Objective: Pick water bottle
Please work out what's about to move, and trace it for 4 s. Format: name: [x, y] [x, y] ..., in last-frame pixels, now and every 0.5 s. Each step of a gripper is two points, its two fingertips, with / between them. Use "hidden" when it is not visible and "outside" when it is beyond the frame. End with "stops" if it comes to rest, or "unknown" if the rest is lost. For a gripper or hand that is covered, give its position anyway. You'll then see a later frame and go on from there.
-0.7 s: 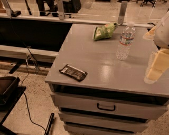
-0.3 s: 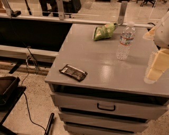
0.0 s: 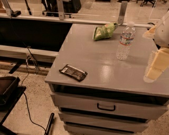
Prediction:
clear plastic water bottle: [126, 42] [126, 42] [126, 42] [126, 42] [126, 42] [125, 42] [125, 42] [126, 39] [128, 33]
robot gripper with yellow fingers: [148, 80]/[143, 36] [147, 65]/[148, 26] [141, 55]/[145, 22] [134, 49]/[139, 23] [127, 42]/[133, 23] [123, 42]/[127, 29] [122, 41]/[125, 32] [124, 39]/[126, 31] [127, 33]/[130, 26]

